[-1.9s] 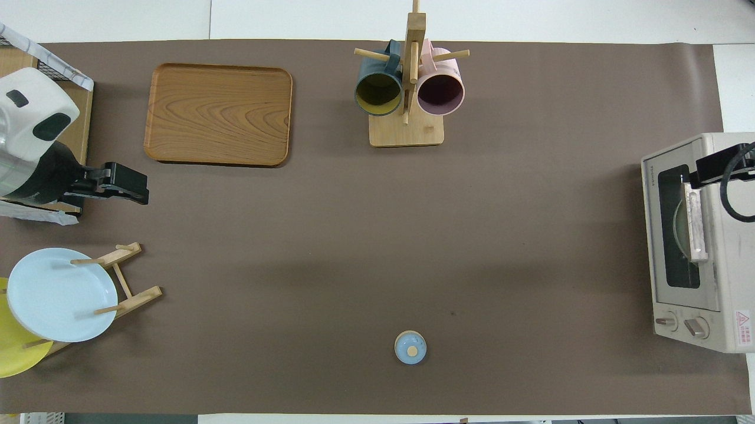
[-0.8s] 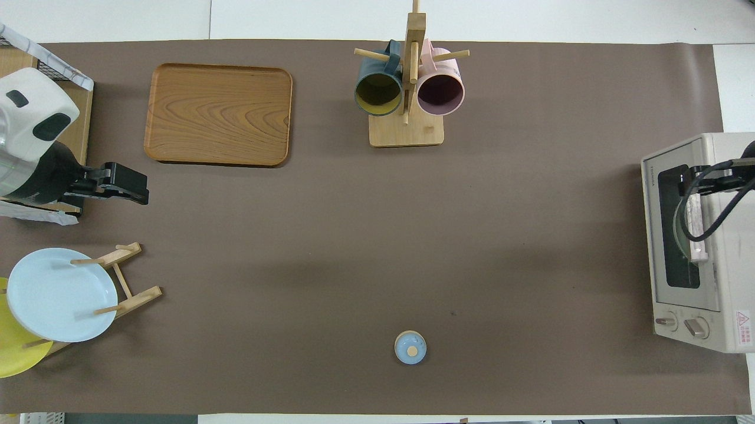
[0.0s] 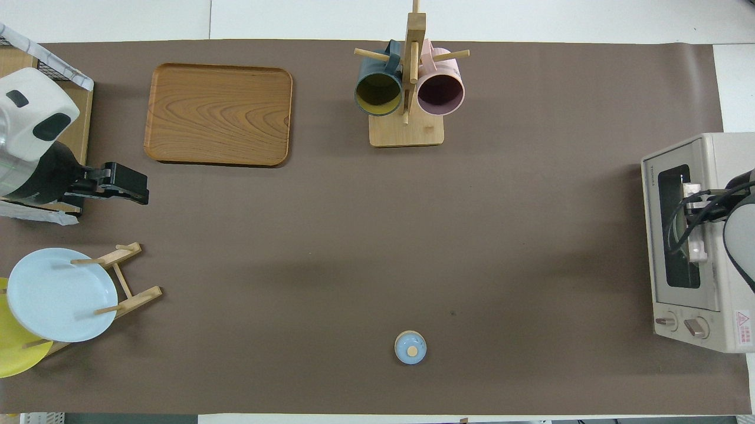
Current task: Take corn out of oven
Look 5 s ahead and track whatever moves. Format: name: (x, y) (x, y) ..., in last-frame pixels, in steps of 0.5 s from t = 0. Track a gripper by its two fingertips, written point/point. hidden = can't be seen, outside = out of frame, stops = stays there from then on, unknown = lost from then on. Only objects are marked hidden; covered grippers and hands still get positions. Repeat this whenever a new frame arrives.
toaster oven door: (681, 224) (657, 226) (631, 228) (615, 230) stops
light green plate: (715, 228) hidden hidden hidden (715, 228) hidden hidden hidden (673, 223) (666, 220) hidden
yellow corn cob: hidden hidden hidden hidden (685, 237) hidden hidden hidden (651, 230) (647, 227) hidden
robot's right gripper: (695, 218)/(694, 218) (646, 217)/(646, 217) (584, 217)/(584, 217) (569, 219)/(569, 219) (552, 209)/(551, 209) (624, 199)/(610, 199) (635, 216)/(621, 217) (637, 223)/(623, 223) (633, 228)/(629, 228) (630, 225)/(628, 225) (558, 212)/(556, 212)

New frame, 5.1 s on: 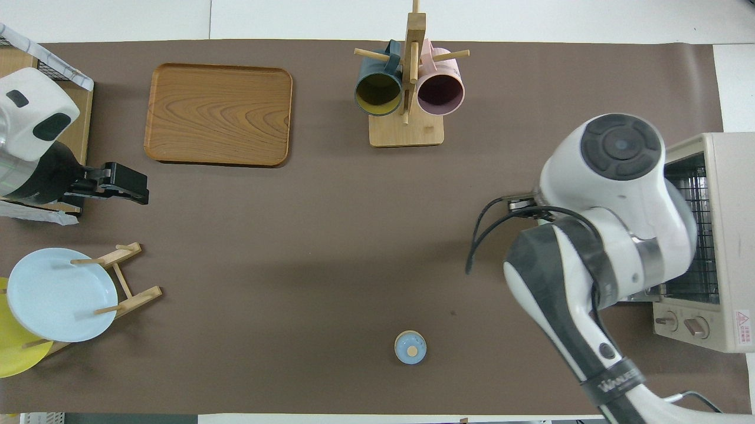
toaster oven door: (613, 231) (613, 231) (613, 231) (613, 231) (613, 231) (613, 231) (613, 231) (617, 230) (654, 226) (681, 224) (681, 224)
light green plate: hidden (455, 219) (409, 231) stops
yellow corn cob: hidden (475, 225) (426, 240) (386, 241) (414, 235) (401, 236) stops
robot's left gripper: (139, 194)/(76, 197) (139, 194)/(76, 197) (139, 194)/(76, 197) (139, 194)/(76, 197) (150, 197)/(88, 202) (246, 220)/(188, 221) (344, 231)/(293, 234) (392, 237)/(345, 241) (414, 229)/(371, 236) (415, 223)/(374, 230) (415, 222)/(374, 230)
robot's right gripper: (542, 213)/(540, 213) (412, 223)/(411, 223) (371, 228)/(368, 228) (425, 205)/(397, 202) (527, 193)/(527, 193) (556, 220)/(556, 220) (568, 226)/(568, 226) (578, 226)/(577, 226) (649, 222)/(648, 222) (693, 221)/(692, 221) (704, 233)/(703, 233)

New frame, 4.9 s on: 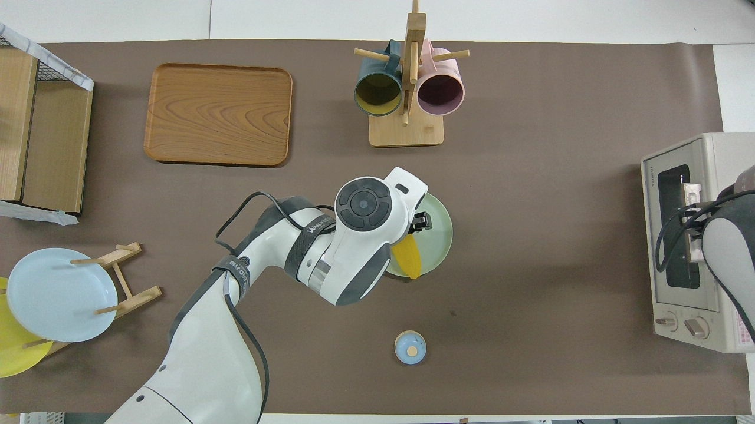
yellow corn cob: (401, 236) (398, 234) (350, 203) (301, 172) (250, 135) (226, 113) (224, 106) (226, 103) stops
robot's left gripper: (415, 222)/(374, 230) (409, 224)/(384, 230) (402, 215)/(379, 220) (314, 158)/(289, 163) (251, 123)/(227, 127) (233, 102)/(210, 104) (229, 89)/(207, 92) (230, 93)/(208, 94) (231, 90)/(189, 93) (189, 106)/(141, 111) (145, 155)/(87, 161)
robot's right gripper: (701, 231)/(700, 231) (685, 223)/(685, 223) (669, 209)/(666, 209) (692, 207)/(649, 207) (707, 205)/(645, 206) (712, 211)/(649, 211) (718, 208)/(654, 208) (724, 203)/(659, 203) (735, 194)/(669, 194) stops

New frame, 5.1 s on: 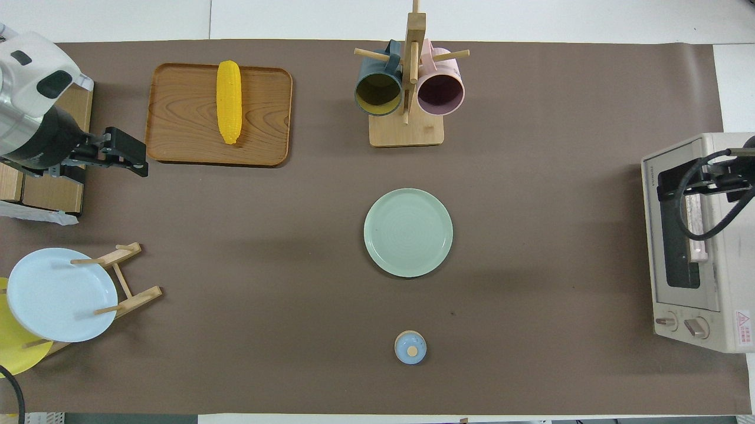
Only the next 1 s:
robot's left gripper: (138, 166)/(78, 173) (131, 208)/(68, 216) (131, 218)/(67, 225)

